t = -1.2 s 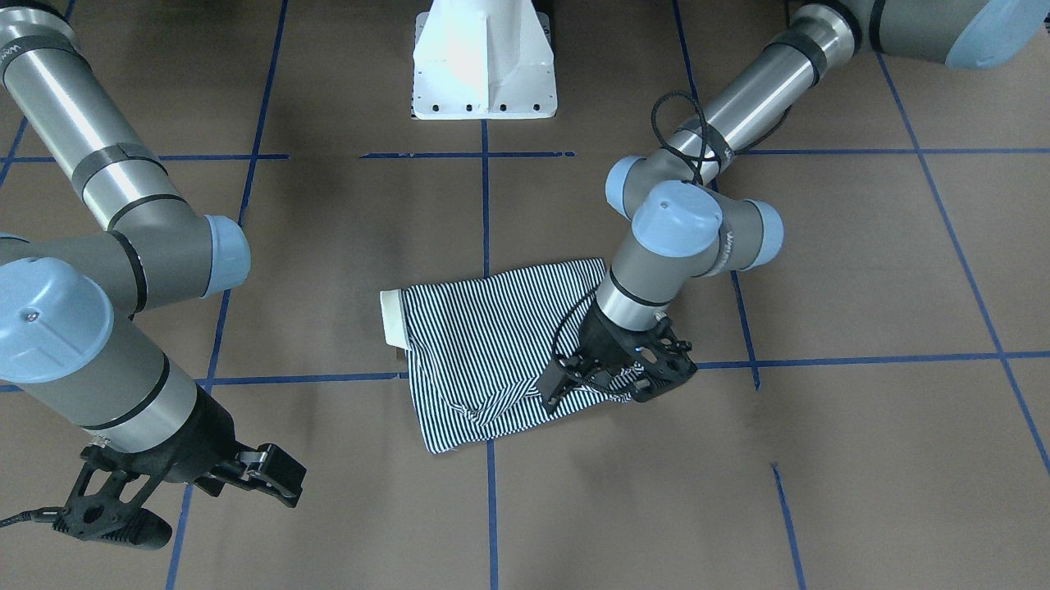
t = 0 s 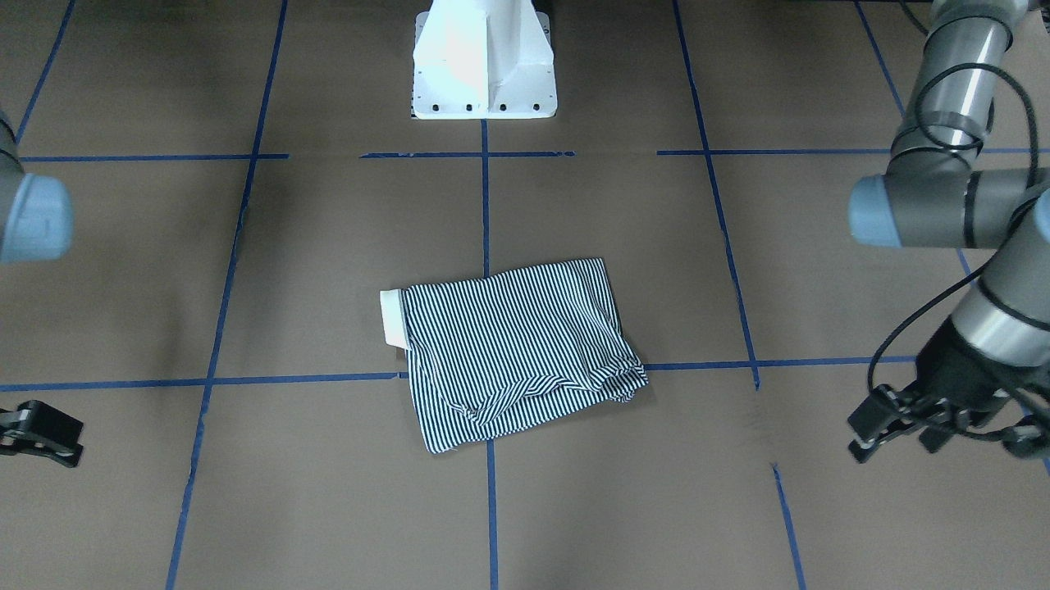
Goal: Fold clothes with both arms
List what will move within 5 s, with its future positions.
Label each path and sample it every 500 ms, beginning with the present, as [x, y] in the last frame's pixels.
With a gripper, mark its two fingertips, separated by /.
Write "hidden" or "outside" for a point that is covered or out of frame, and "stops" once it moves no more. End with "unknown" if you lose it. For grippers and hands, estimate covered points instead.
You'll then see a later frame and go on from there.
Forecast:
robot's left gripper: [917, 452]/[851, 460] outside outside outside outside outside outside outside outside outside outside
robot's right gripper: [81, 461]/outside outside outside outside outside outside outside outside stops

